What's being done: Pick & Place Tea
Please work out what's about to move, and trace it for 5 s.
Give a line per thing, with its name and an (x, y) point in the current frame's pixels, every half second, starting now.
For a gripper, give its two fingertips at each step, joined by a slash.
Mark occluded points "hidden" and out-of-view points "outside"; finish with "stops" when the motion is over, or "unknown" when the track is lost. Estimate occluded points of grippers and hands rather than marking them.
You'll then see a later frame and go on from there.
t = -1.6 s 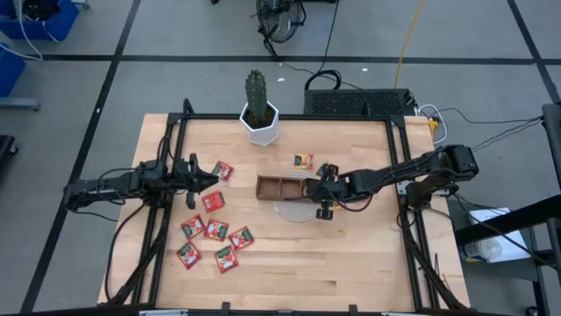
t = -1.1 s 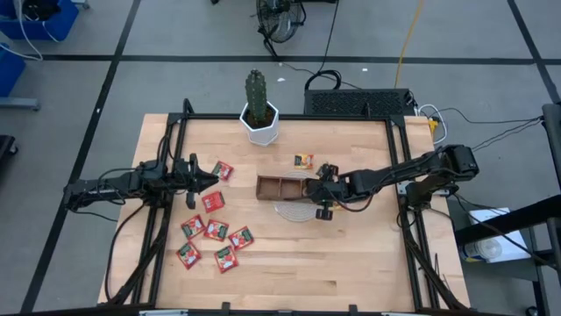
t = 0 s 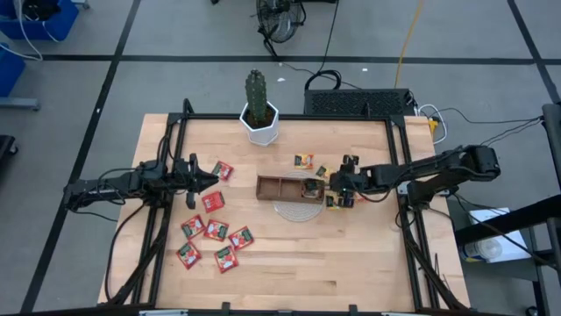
yellow tea packet: (326, 173) (328, 171) (330, 169) (333, 165) (326, 159) (298, 169) (281, 183) (285, 183) (288, 182) (290, 184) hidden
robot's right gripper: (333, 183)/(335, 172) (331, 183)/(332, 172) (329, 179)/(328, 170) (331, 171)/(332, 171) (328, 163)/(328, 163) (294, 176)/(294, 176) (280, 189)/(280, 189) (285, 187)/(285, 187) (285, 187)/(286, 184) (280, 188)/(283, 182) (276, 184)/(277, 179)

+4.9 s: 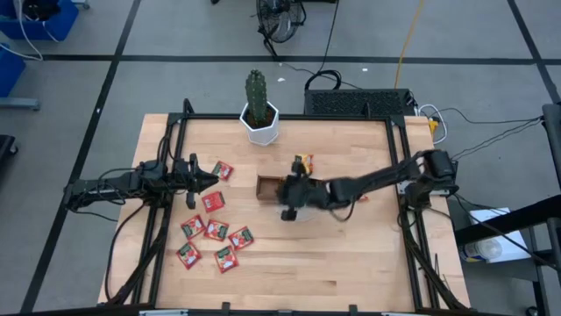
robot's right gripper: (274, 187)/(276, 180) (284, 189)/(284, 189) (286, 191)/(286, 191) (289, 189)/(289, 189) (285, 184)/(285, 184) (299, 185)/(299, 185) (332, 193)/(334, 187) (335, 205)/(336, 191) (337, 202)/(339, 190) (338, 199)/(339, 193) (339, 198)/(339, 198)

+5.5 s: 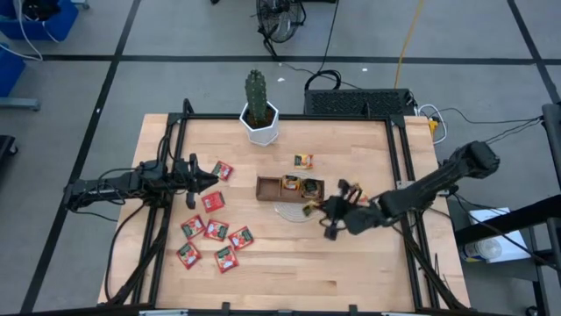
yellow tea packet: (311, 208) (303, 200) (294, 191) (288, 184) (289, 185) (289, 185) hidden hidden hidden hidden hidden
robot's right gripper: (314, 203)/(314, 203) (283, 187)/(283, 187) (282, 182)/(282, 182) (289, 183)/(290, 182) (286, 187)/(290, 181) (278, 181)/(280, 172) (281, 189)/(282, 181) (284, 189)/(284, 182) (286, 186)/(287, 179) (288, 192)/(288, 184) (289, 191)/(288, 183)

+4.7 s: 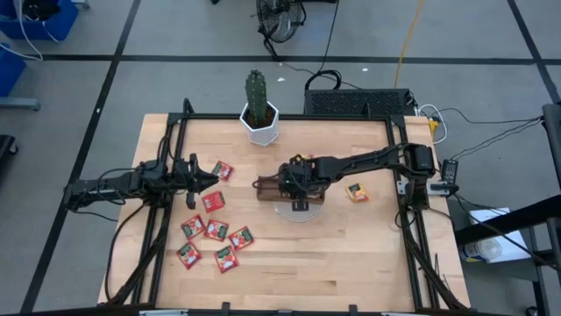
robot's right gripper: (288, 192)/(288, 184) (289, 189)/(288, 182) (289, 187)/(289, 180) (286, 190)/(286, 183) (285, 185)/(285, 185) (285, 179)/(285, 179) (283, 176)/(283, 172) (283, 169)/(284, 162) (280, 186)/(280, 185) (286, 193)/(286, 193) (288, 190)/(288, 190)

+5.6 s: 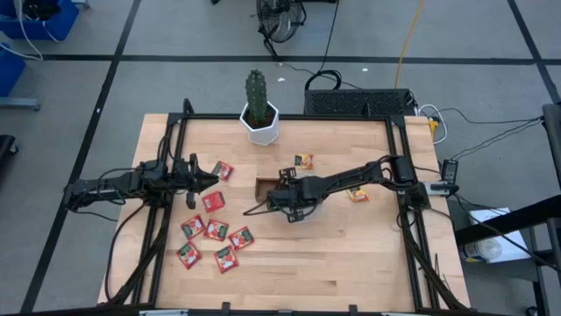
robot's right gripper: (283, 192)/(283, 192) (302, 182)/(302, 182) (327, 169)/(327, 169) (343, 159)/(343, 159) (343, 158)/(343, 158) (342, 156)/(342, 156) (329, 130)/(329, 130) (298, 135)/(302, 122) (303, 158)/(305, 143) (304, 166)/(305, 152) (306, 167)/(307, 156)

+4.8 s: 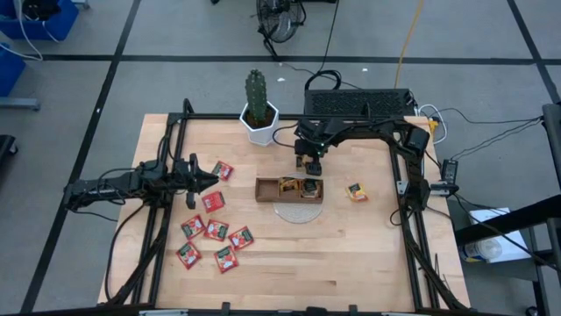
yellow tea packet: (304, 162) (304, 160) (309, 149) hidden (311, 181) (296, 193) (287, 196) (285, 195) (284, 192) (285, 190) (287, 187)
robot's right gripper: (305, 168)/(306, 155) (306, 165)/(307, 159) (312, 145)/(312, 144) (316, 160)/(316, 159) (308, 175)/(309, 174) (289, 192)/(289, 192) (282, 194)/(283, 193) (284, 191)/(284, 191) (282, 188)/(282, 187) stops

